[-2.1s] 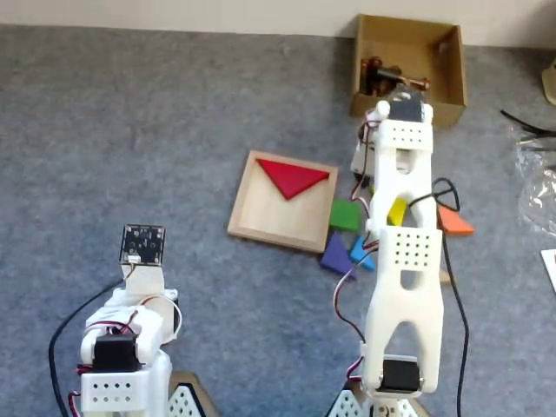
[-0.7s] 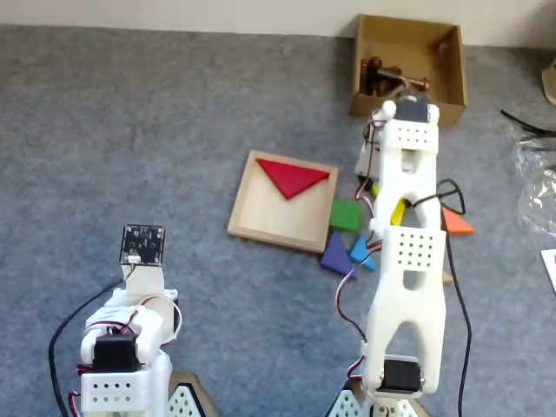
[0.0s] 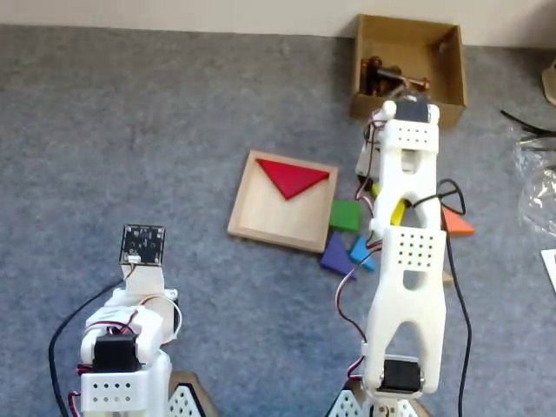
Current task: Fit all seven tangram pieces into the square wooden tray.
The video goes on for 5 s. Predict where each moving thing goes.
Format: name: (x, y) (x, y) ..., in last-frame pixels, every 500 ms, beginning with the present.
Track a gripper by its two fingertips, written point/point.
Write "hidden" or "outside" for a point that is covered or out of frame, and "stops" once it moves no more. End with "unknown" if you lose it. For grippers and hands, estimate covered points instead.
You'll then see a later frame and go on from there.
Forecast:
yellow triangle: (394, 193) (394, 193) (393, 190) (391, 188) (390, 187) (390, 187) (391, 180) (374, 184) (368, 189) stops
right gripper: (384, 195)/(400, 195) (384, 195)/(400, 195) (385, 191)/(400, 192) (385, 190)/(399, 191) (385, 189)/(399, 190) (385, 189)/(399, 190) (386, 180)/(400, 182) (369, 182)/(383, 183) (365, 188)/(378, 189) (364, 193)/(377, 194) (363, 192)/(376, 193)

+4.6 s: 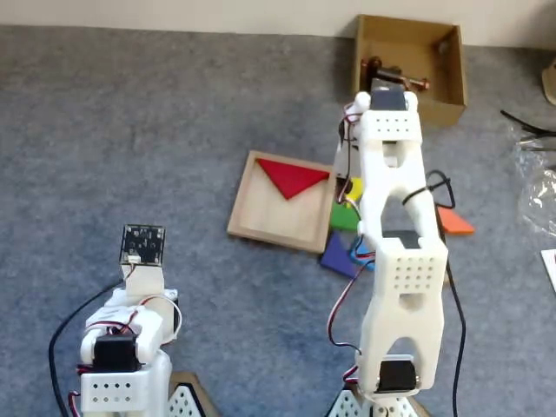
yellow triangle: (366, 195) (367, 191) (368, 187) (369, 182) (367, 176) (367, 173) (367, 172) (368, 172) (370, 172) (377, 175) (383, 177)
right gripper: (364, 195)/(377, 195) (362, 192)/(376, 193) (361, 189)/(374, 190) (359, 183)/(373, 184) (359, 172)/(373, 174) (355, 169)/(369, 171) (351, 171)/(365, 173) (353, 171)/(367, 173) (360, 172)/(374, 174) (368, 174)/(382, 176) (375, 178)/(389, 180)

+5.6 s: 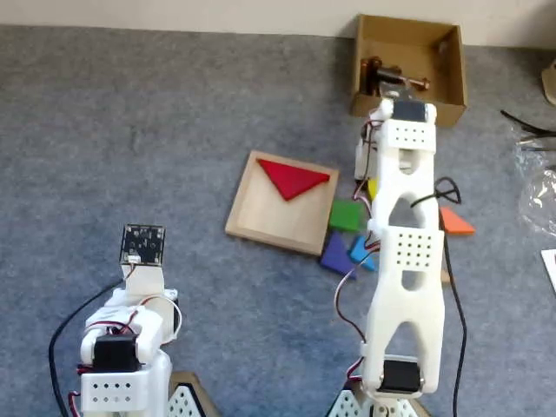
yellow triangle: (387, 179) (397, 169) (406, 165) (409, 162) (409, 162) (409, 162) (409, 161) (409, 161) (409, 161) (408, 164) (401, 186)
right gripper: (381, 185)/(394, 186) (395, 185)/(409, 187) (406, 186)/(420, 188) (408, 186)/(422, 188) (408, 186)/(422, 188) (403, 183)/(417, 185) (406, 162)/(420, 164) (407, 151)/(421, 153) (413, 151)/(426, 154) (417, 150)/(430, 154) (407, 171)/(420, 174)

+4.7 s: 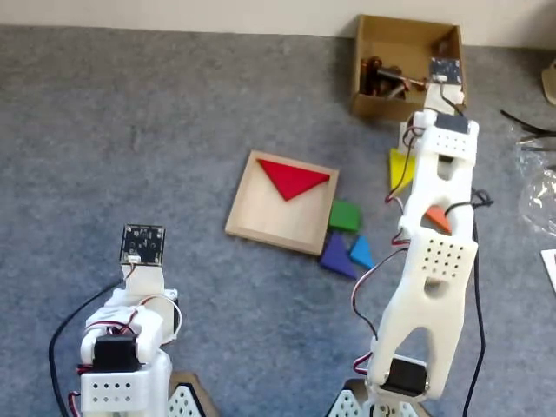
yellow triangle: (407, 166) (397, 200) (397, 201) (397, 202) (410, 206) (422, 211) (426, 215) stops
orange parallelogram: (447, 220) (447, 220) (447, 220) (447, 220) (458, 224) (471, 230) (476, 233) hidden hidden hidden hidden
right gripper: (417, 151)/(430, 155) (400, 185)/(414, 187) (391, 197)/(405, 197) (383, 209)/(397, 207) (393, 214)/(407, 212) (404, 215)/(417, 214) (409, 216)/(423, 216) (417, 217)/(430, 219) (425, 217)/(438, 222) (422, 209)/(435, 216) (417, 200)/(428, 208)

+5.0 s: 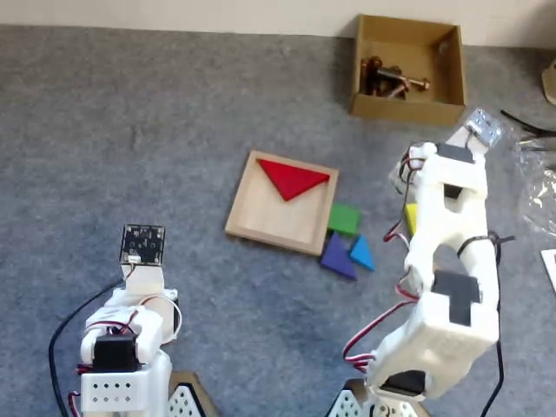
yellow triangle: (426, 219) (426, 219) (426, 219) (426, 219) (427, 220) (424, 216) (421, 212) (415, 202) (408, 192) (404, 187) (402, 183)
right gripper: (417, 200)/(428, 208) (413, 210)/(424, 218) (412, 210)/(423, 219) (412, 208)/(423, 217) (418, 213)/(429, 221) (414, 211)/(427, 216) (410, 207)/(424, 210) (409, 205)/(423, 207) (406, 203)/(420, 205) (405, 191)/(418, 194) (405, 173)/(418, 180)

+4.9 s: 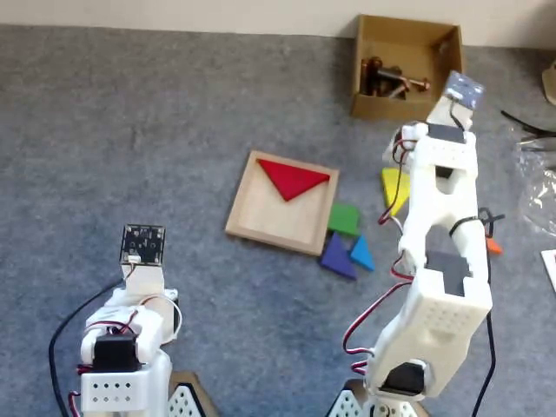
right gripper: (406, 173)/(419, 179) (401, 175)/(413, 182) (396, 177)/(408, 185) (395, 178)/(406, 187) (398, 178)/(408, 188) (399, 178)/(410, 186) (399, 177)/(411, 184) (398, 174)/(410, 182) (396, 171)/(407, 179) (390, 167)/(400, 176) (389, 165)/(399, 174)

